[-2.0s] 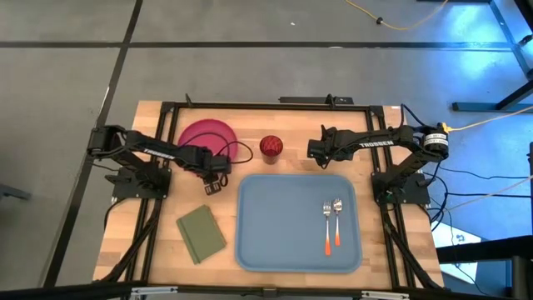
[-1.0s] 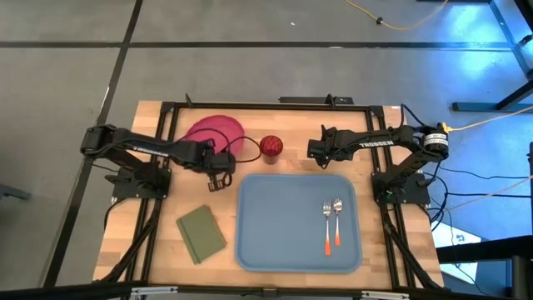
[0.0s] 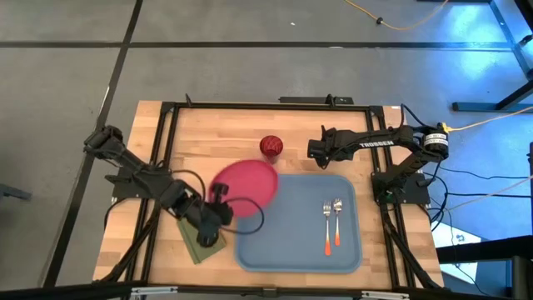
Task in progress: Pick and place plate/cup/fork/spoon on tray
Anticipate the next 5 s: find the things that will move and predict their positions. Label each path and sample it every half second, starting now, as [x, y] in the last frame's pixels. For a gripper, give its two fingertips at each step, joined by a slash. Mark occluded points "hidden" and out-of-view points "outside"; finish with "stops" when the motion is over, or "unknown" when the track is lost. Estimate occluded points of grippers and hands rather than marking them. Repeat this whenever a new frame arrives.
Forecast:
pink plate: [243, 188] [277, 221] [288, 219] [289, 216] [285, 219] [283, 222] stops
robot's left gripper: [231, 217]/[231, 217] [250, 242]/[250, 242] [260, 230]/[260, 230] [264, 232]/[263, 233] [265, 232]/[262, 235] [254, 215]/[252, 218] [247, 216]/[246, 219] [251, 219]/[249, 222] [253, 206]/[251, 209] [263, 172]/[262, 175] [267, 153]/[266, 156]

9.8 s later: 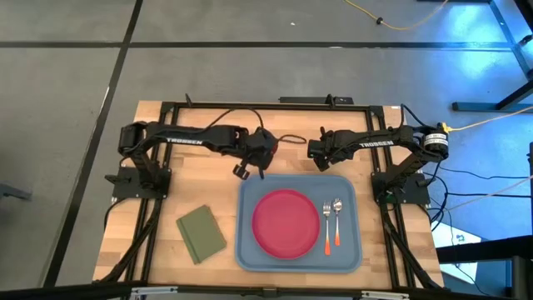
red translucent cup: [266, 148] [257, 177] [252, 191] [253, 191] stops
robot's left gripper: [262, 156]/[262, 156] [250, 184]/[250, 184] [243, 197]/[243, 197] [249, 200]/[249, 200] [252, 201]/[251, 202] [253, 200]/[253, 201] [255, 200]/[253, 202] [256, 195]/[254, 199] [256, 194]/[254, 198] [257, 198]/[254, 202] [242, 170]/[240, 174]

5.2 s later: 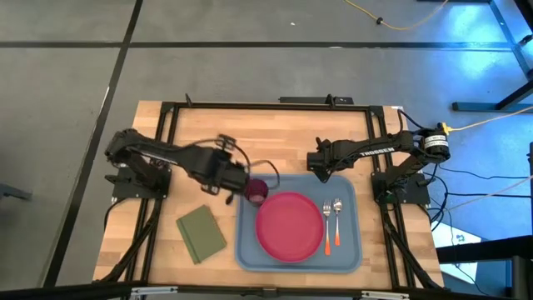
robot's left gripper: [226, 157]/[225, 161] [203, 137]/[203, 142] [189, 141]/[189, 146] [192, 162]/[190, 167] [205, 169]/[204, 174] [207, 176]/[205, 181] [210, 177]/[209, 181] [213, 173]/[211, 177] [216, 165]/[215, 169] stops
robot's right gripper: [334, 161]/[337, 158] [350, 158]/[353, 154] [342, 164]/[345, 160] [338, 164]/[341, 159] [342, 190]/[341, 184] [352, 197]/[349, 191] [346, 196]/[344, 190] [343, 184]/[341, 178] [337, 171]/[337, 166] [335, 162]/[336, 157] [335, 162]/[336, 157]

